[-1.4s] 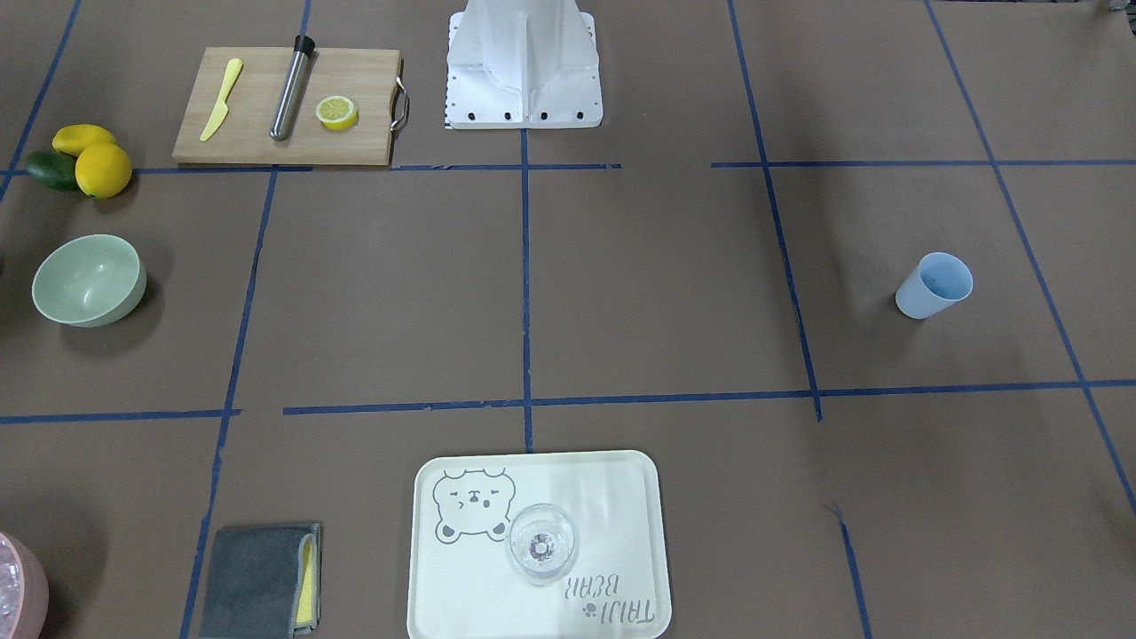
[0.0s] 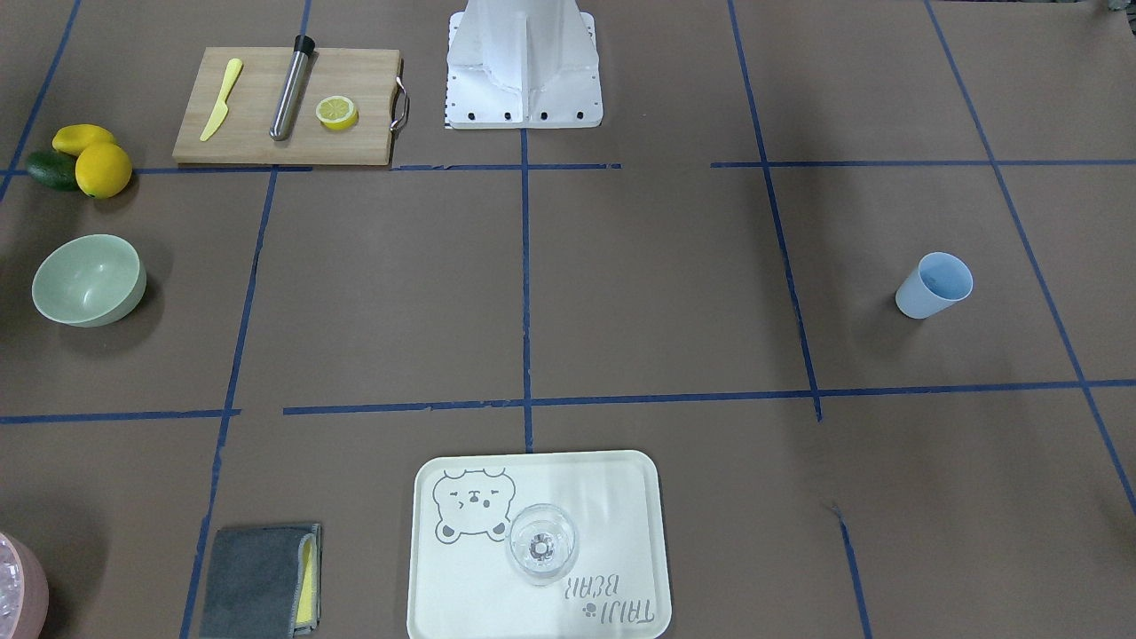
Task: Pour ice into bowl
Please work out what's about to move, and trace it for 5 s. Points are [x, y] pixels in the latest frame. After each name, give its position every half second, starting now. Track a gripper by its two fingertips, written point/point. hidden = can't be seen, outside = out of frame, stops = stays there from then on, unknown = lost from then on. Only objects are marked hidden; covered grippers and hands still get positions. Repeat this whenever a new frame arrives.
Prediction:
light green bowl: [89, 280] [89, 280] [89, 280] [89, 280] [89, 280] [89, 280] [102, 277] [128, 274] [303, 277] [478, 280] [627, 282]
robot's right gripper: outside outside outside outside [42, 267]/outside [69, 282]/[7, 301] [65, 292]/[47, 298] [81, 294]/[78, 295] [227, 302]/[224, 303] [436, 298]/[434, 299] [592, 294]/[589, 295]

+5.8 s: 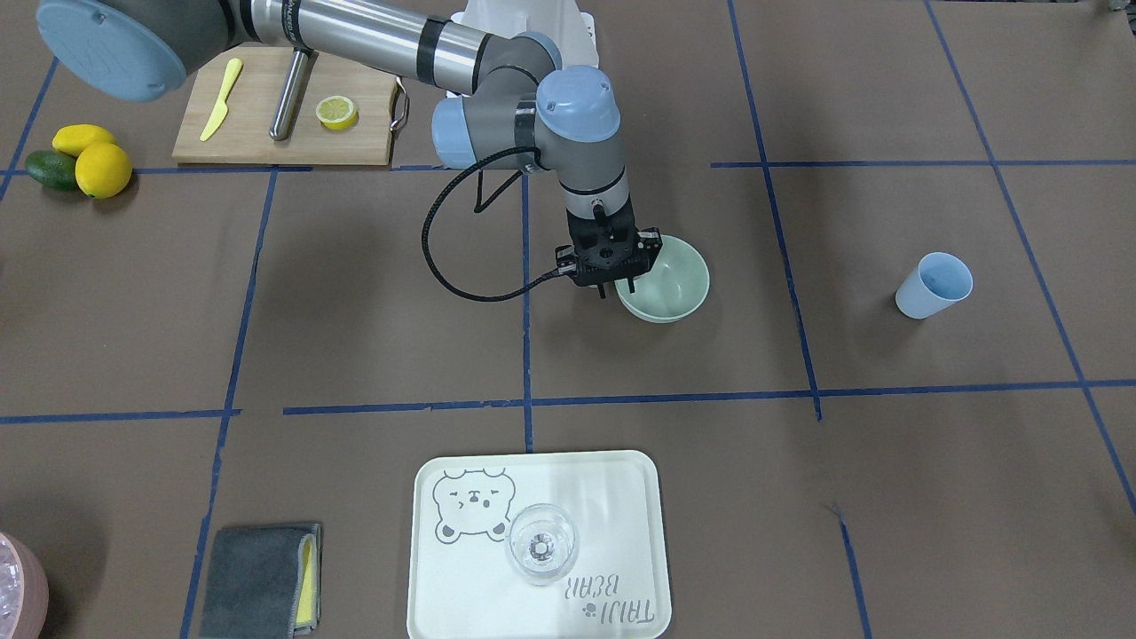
robot's left gripper: outside outside outside outside outside outside/[1059, 256] [1042, 256]/[976, 245] [991, 248]/[929, 241] [962, 248]/[903, 243] [956, 254]/[898, 251] [945, 271]/[887, 267]
robot's right gripper: [628, 290]/[606, 295] [629, 312]/[564, 325] [480, 377]/[404, 396] [170, 423]/[78, 460] outside outside outside outside outside stops

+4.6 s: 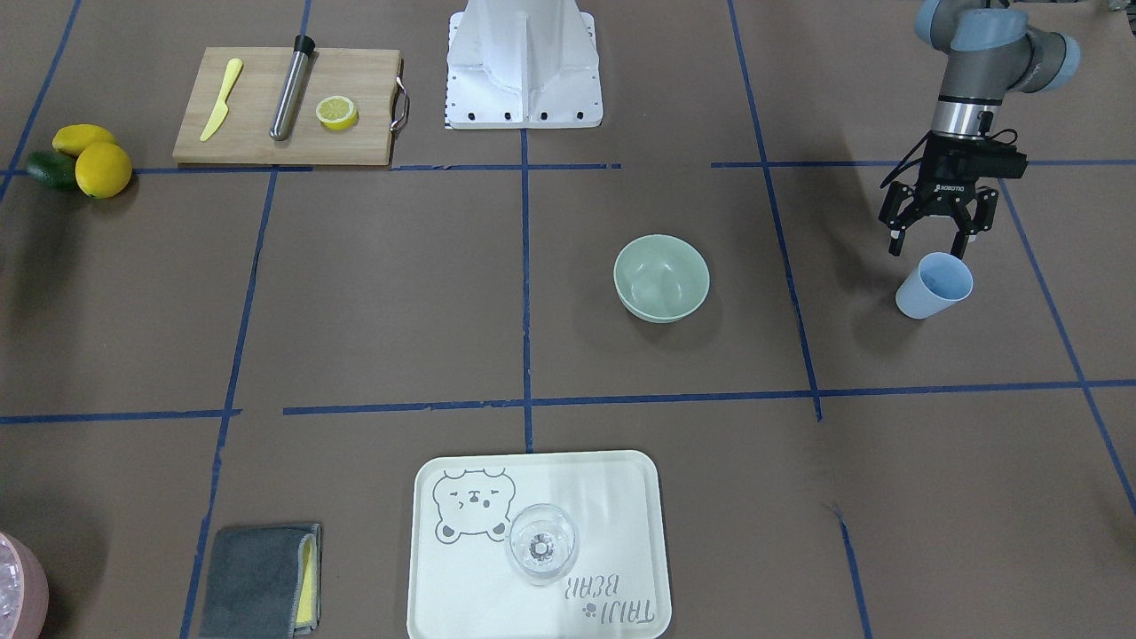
light blue cup: [934, 286] [934, 286] [934, 286] [933, 288] [933, 294] [931, 300] [917, 306] [904, 311] [880, 316] [812, 315] [774, 312]
clear ice cubes: hidden hidden hidden hidden hidden [931, 308] [917, 312] [904, 317] [893, 321] hidden hidden
robot's left gripper: [954, 259]/[896, 255] [943, 274]/[886, 270] [946, 281]/[887, 277] [964, 298]/[903, 295] [958, 311]/[898, 309] [946, 315]/[901, 312] [945, 311]/[900, 305] [957, 316]/[905, 307] [911, 341]/[858, 330] [837, 345]/[789, 334] [807, 327]/[770, 322]

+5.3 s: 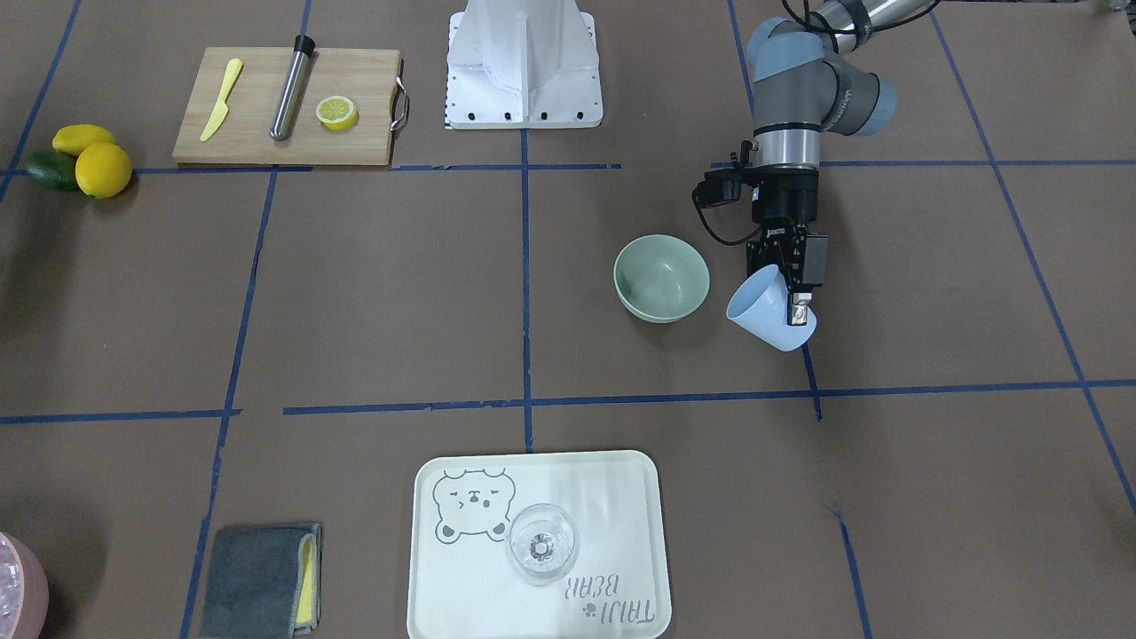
light blue cup: [770, 309] [752, 301] [750, 295] [751, 289] [753, 283] [751, 279] [750, 275] [745, 272] [734, 267] [738, 268] [774, 286]
robot's left gripper: [797, 323]/[771, 321] [769, 314]/[755, 313] [755, 298]/[748, 301] [753, 293]/[751, 297] [766, 286]/[767, 295] [766, 277]/[770, 290] [761, 276]/[767, 289] [755, 274]/[761, 287] [752, 267]/[756, 282] [736, 273]/[722, 282] [763, 304]/[727, 295]

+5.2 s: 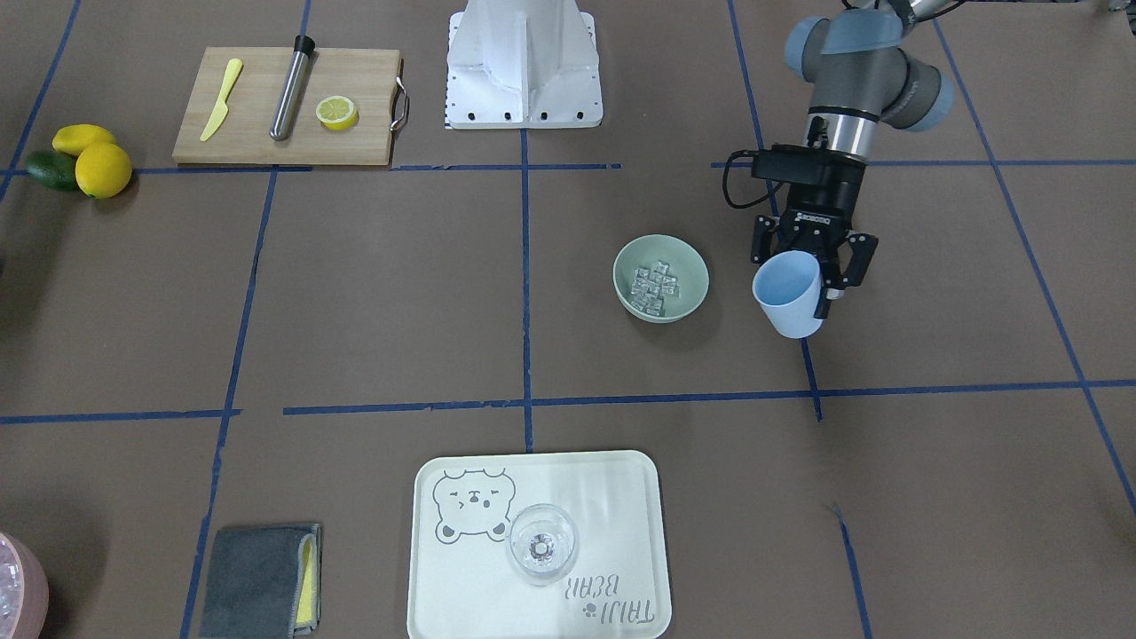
light blue cup: [788, 293] [858, 287] [927, 282] [962, 279] [945, 279] [935, 277] stops
robot's left gripper: [810, 314]/[765, 301] [925, 294]/[871, 286] [971, 287]/[927, 286] [971, 292]/[929, 293] [956, 291]/[915, 292] [949, 289]/[903, 290] [959, 281]/[899, 279] [1015, 277]/[944, 270] outside/[1101, 266] outside outside
robot's right gripper: outside outside outside outside outside outside outside outside outside [1, 215]/outside [222, 201]/[149, 235]

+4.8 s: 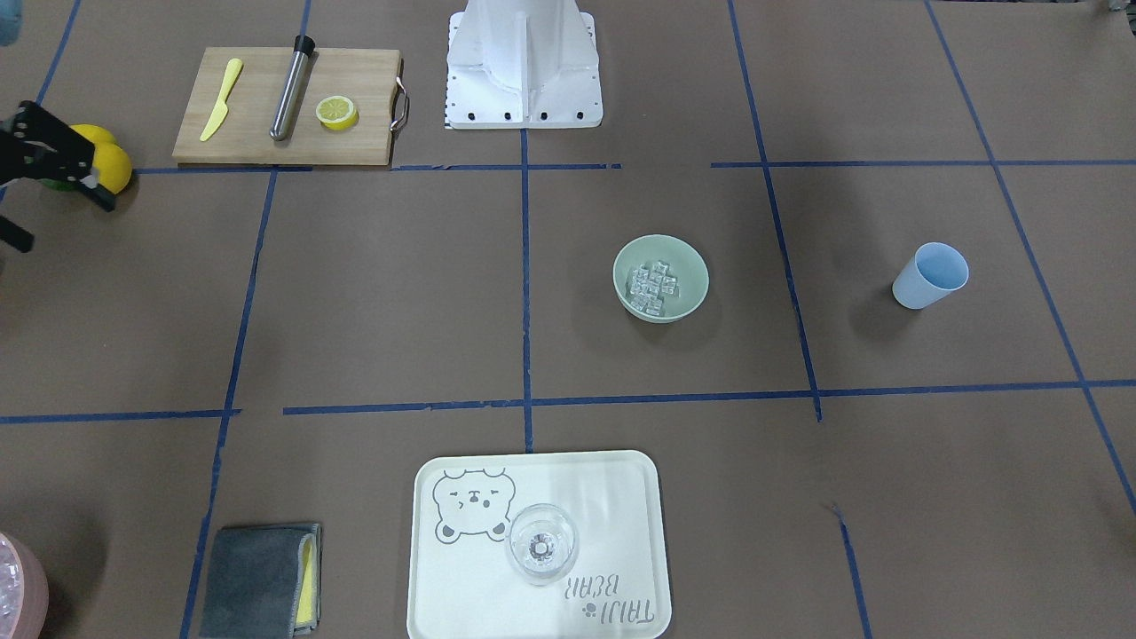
light green bowl: [660, 279] [660, 279] [660, 279] [660, 279] [660, 277] [658, 275] [653, 274] [638, 276] [623, 278] [468, 281] [328, 284]
clear ice cubes: [653, 288] [653, 288] [653, 288] [653, 288] [652, 286] [651, 284] [646, 283] [632, 285] [617, 287] [472, 290] [341, 293]
robot's right gripper: [110, 208]/[33, 246] [355, 183]/[283, 214] [517, 160]/[449, 186] [617, 231]/[556, 244] [630, 273]/[574, 281] [629, 278]/[582, 284] [616, 279]/[611, 280] [627, 271]/[624, 272] [582, 281]/[578, 281] [420, 297]/[416, 298] [251, 290]/[248, 290]

